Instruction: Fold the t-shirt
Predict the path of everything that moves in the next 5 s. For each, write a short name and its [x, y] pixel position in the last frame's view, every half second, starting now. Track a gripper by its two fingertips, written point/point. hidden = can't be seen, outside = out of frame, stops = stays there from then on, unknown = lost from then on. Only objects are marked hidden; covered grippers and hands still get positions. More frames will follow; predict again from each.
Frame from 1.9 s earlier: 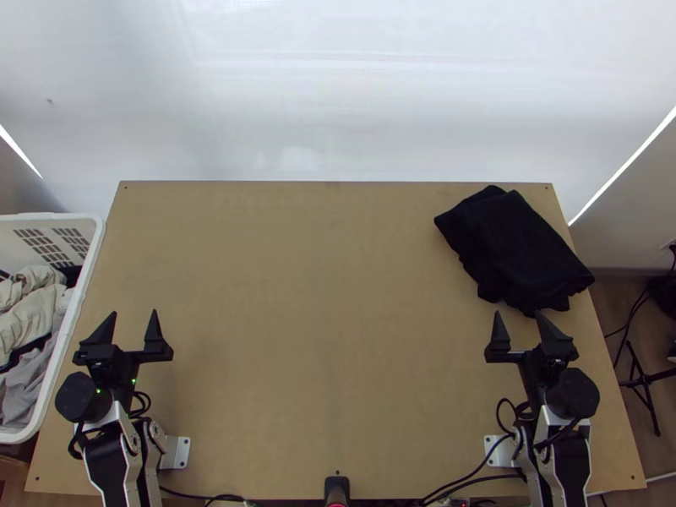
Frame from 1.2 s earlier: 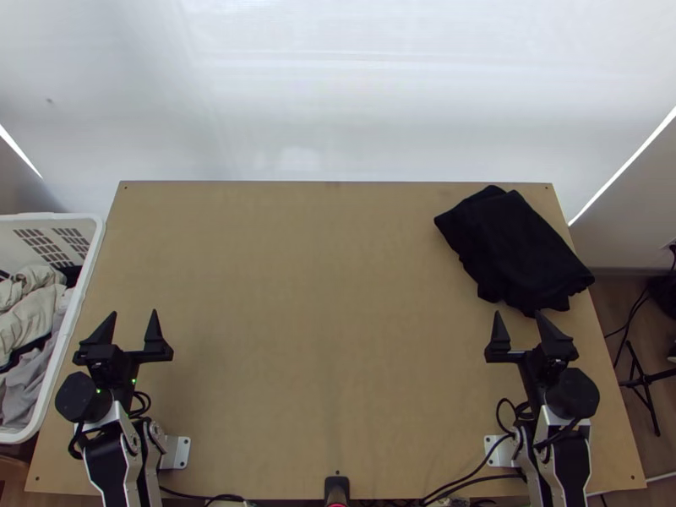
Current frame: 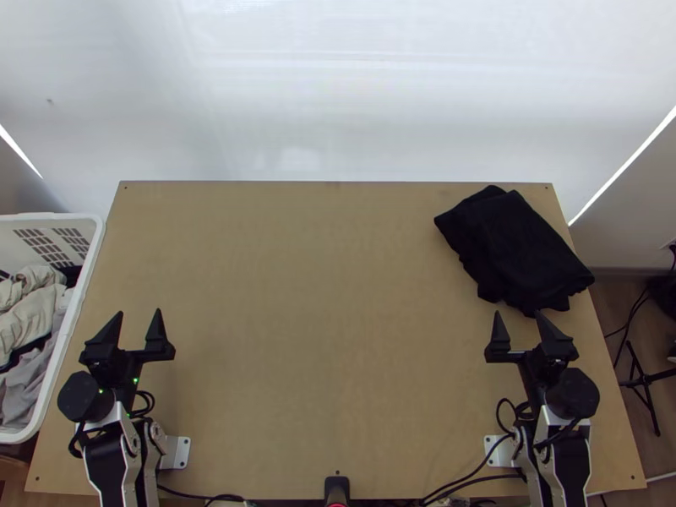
cream t-shirt: [21, 309] [21, 309] [21, 309] [21, 309] [21, 309] [20, 308] [29, 291] [99, 234] [200, 274] [253, 294] [266, 297]
robot's left gripper: [131, 315]/[169, 313] [106, 300]/[148, 296] outside outside outside outside outside [116, 136]/[116, 136] [340, 246]/[340, 246] [423, 260]/[450, 279] [286, 219]/[323, 232]

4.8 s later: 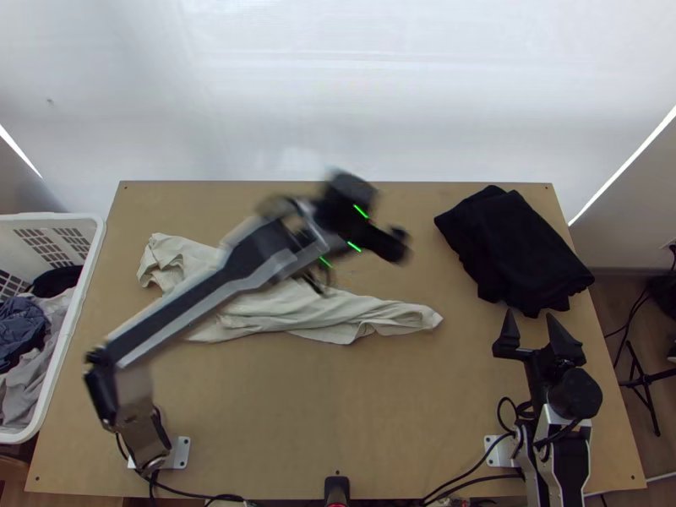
cream t-shirt: [266, 297] [266, 297] [266, 297] [266, 297] [266, 297] [266, 297] [266, 297] [266, 297] [268, 295] [292, 288] [330, 278]
robot's left gripper: [369, 214]/[410, 233] [190, 270]/[225, 281] [149, 318]/[181, 320] [145, 285]/[178, 281] [111, 275]/[150, 264] [96, 273]/[135, 260] [96, 266]/[134, 253] [93, 268]/[132, 256] [91, 264]/[130, 252] [102, 260]/[139, 247] [116, 258]/[152, 247]
robot's right gripper: [506, 309]/[547, 313] [507, 308]/[548, 314] [506, 309]/[547, 313] [506, 283]/[549, 287] [412, 243]/[450, 227] [288, 309]/[308, 276] [257, 347]/[270, 317] [253, 334]/[258, 324] [261, 326]/[261, 325] [302, 267]/[302, 267] [420, 230]/[420, 230]

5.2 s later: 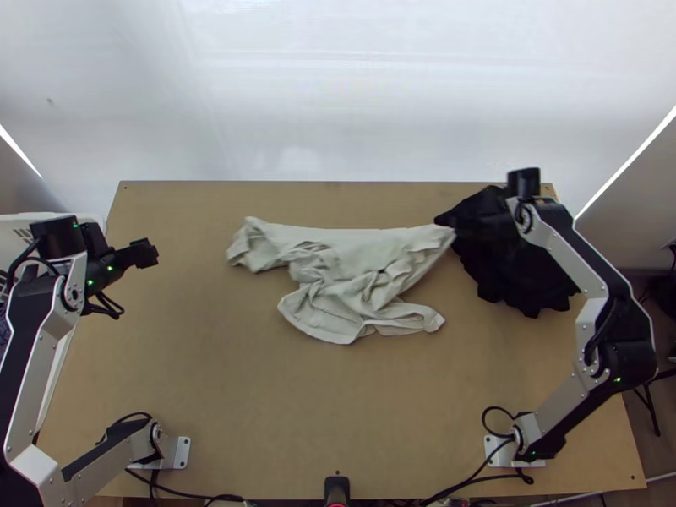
cream t-shirt: [348, 274] [349, 277] [349, 277] [349, 277] [349, 277] [349, 277] [353, 272] [358, 267] [362, 263] stops
robot's left gripper: [118, 258]/[155, 248] [127, 260]/[164, 251] [131, 260]/[168, 252] [131, 262]/[169, 254] [125, 262]/[163, 254] stops
robot's right gripper: [454, 231]/[454, 231] [436, 231]/[465, 230] [366, 266]/[375, 259] [339, 277]/[348, 269] [337, 271]/[352, 257] [351, 261]/[357, 255] [368, 220]/[369, 220] [418, 173]/[418, 173] [405, 178]/[426, 171] [392, 206]/[399, 203] [384, 218]/[393, 214]

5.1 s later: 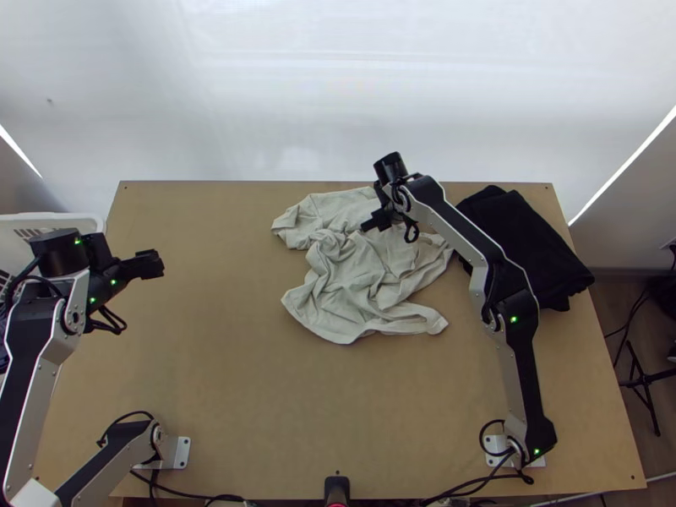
cream t-shirt: [362, 263] [362, 263] [362, 263] [362, 263] [367, 260] [391, 252] [423, 250] [420, 251] stops
robot's left gripper: [122, 262]/[160, 254] [115, 261]/[155, 253] [110, 260]/[150, 251] [109, 260]/[149, 251] [113, 258]/[153, 251] [191, 271]/[227, 278] [268, 298]/[295, 321] [323, 308]/[345, 335] [363, 315]/[386, 343] [370, 310]/[390, 333] [357, 315]/[357, 315]
robot's right gripper: [384, 220]/[393, 215] [388, 223]/[398, 218] [390, 221]/[400, 216] [392, 226]/[402, 221] [410, 189]/[411, 188] [509, 133]/[509, 133] [515, 150]/[515, 150] [498, 155]/[498, 154] [494, 166]/[494, 166] [498, 163]/[499, 163] [505, 164]/[506, 164]

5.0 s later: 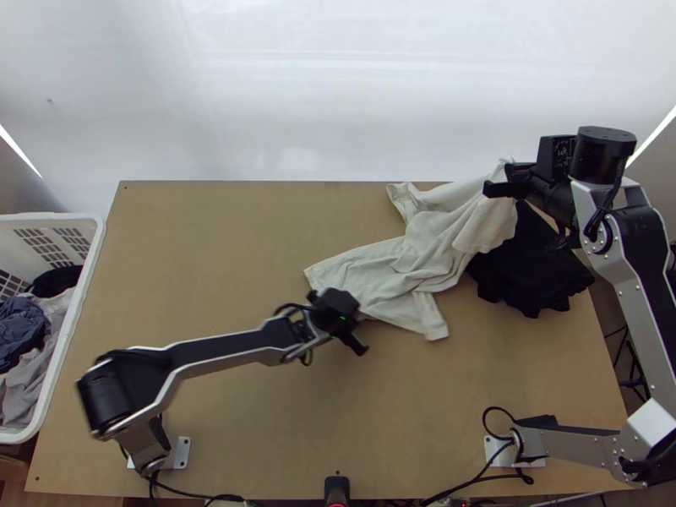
cream t-shirt: [418, 252] [403, 249] [389, 239] [391, 243] [393, 247] [393, 247] [393, 247] [393, 248] [393, 248] [398, 244] [383, 222]
robot's left gripper: [357, 315]/[357, 315] [278, 291]/[278, 291] [227, 269]/[253, 277] [278, 286]/[305, 308] [302, 302]/[322, 333] [316, 300]/[331, 333] [321, 300]/[334, 328] [317, 303]/[328, 327] [321, 302]/[332, 324] [320, 296]/[320, 296] [254, 189]/[254, 189]
robot's right gripper: [505, 164]/[506, 164] [506, 165]/[507, 165] [498, 171]/[499, 171] [485, 184]/[486, 183] [480, 180]/[481, 180] [479, 178]/[480, 178] [479, 182]/[480, 182] [479, 185]/[479, 185] [479, 187]/[480, 187] [489, 185]/[489, 185] [519, 187]/[519, 187]

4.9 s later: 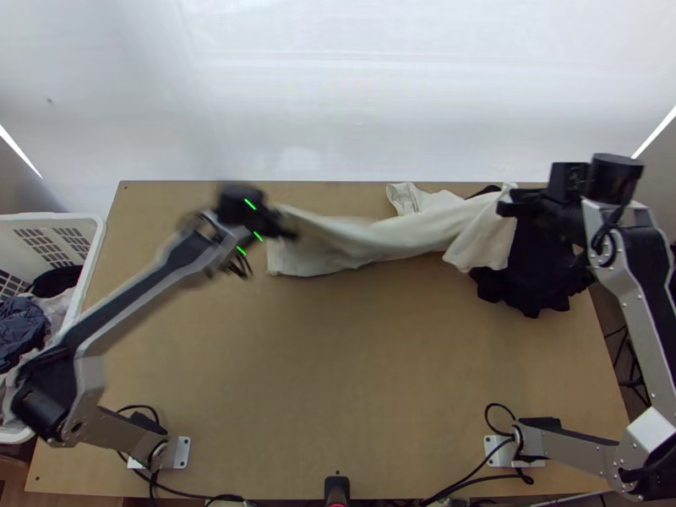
cream t-shirt: [393, 231] [343, 185] [352, 211] [326, 332] [327, 375] [337, 348] [338, 325] [333, 312] [332, 306] stops
robot's left gripper: [277, 212]/[277, 212] [153, 125]/[153, 125] outside outside [154, 308]/[154, 308] [187, 263]/[187, 263] [189, 221]/[189, 221] [181, 205]/[196, 200] [163, 204]/[195, 195] [174, 259]/[211, 258] [177, 288]/[214, 289]
robot's right gripper: [510, 190]/[511, 190] [571, 137]/[571, 137] outside [655, 247]/[656, 246] [501, 288]/[502, 288] [465, 240]/[466, 240] [446, 201]/[447, 201] [427, 188]/[444, 184] [442, 218]/[472, 218] [452, 322]/[486, 325] [446, 363]/[481, 365]

